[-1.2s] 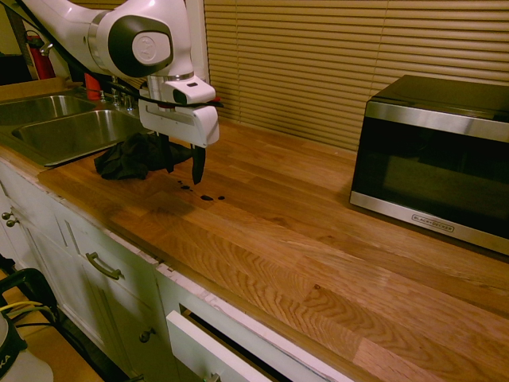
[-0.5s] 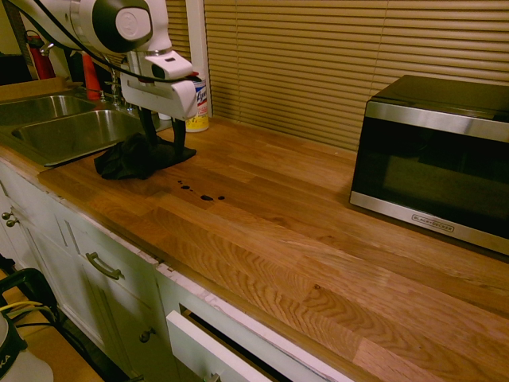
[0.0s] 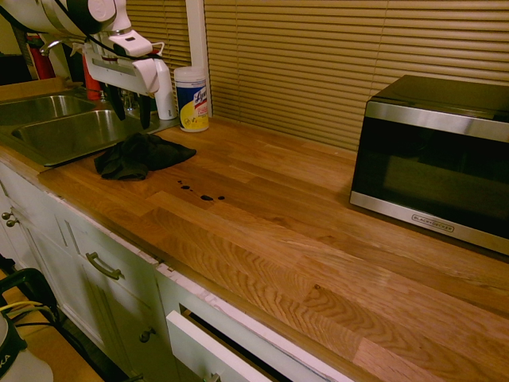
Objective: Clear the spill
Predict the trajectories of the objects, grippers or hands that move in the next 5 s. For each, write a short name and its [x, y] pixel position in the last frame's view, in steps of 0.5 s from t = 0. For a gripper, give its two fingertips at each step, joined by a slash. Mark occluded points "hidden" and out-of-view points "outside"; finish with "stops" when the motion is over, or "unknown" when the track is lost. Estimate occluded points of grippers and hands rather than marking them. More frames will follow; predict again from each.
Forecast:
black cloth: [142, 156] [142, 156] [142, 156] [142, 156] [143, 156] [152, 161] [174, 171] [203, 185] [224, 195] [222, 192] [192, 176]
robot gripper: [122, 120]/[146, 129] [121, 132]/[142, 140] [122, 144]/[142, 151] [124, 149]/[141, 154] [129, 150]/[139, 154] [143, 154]/[151, 157] [168, 163]/[176, 167] [199, 176]/[207, 180] [220, 187]/[229, 191] [210, 181]/[219, 185] [179, 166]/[188, 169]

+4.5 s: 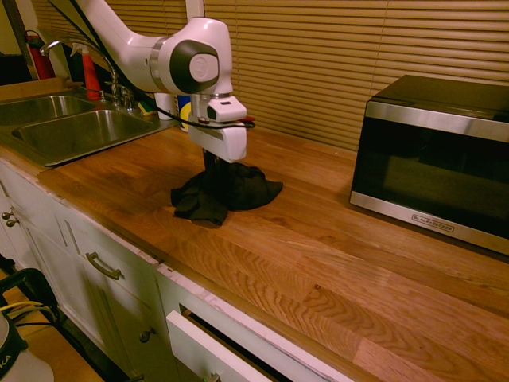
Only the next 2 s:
black cloth: [224, 193] [194, 177] [164, 162] [143, 151] [138, 149]
robot gripper: [212, 182]/[221, 186] [181, 167]/[190, 170] [150, 151]/[159, 154] [127, 140]/[137, 142] [123, 138]/[133, 140]

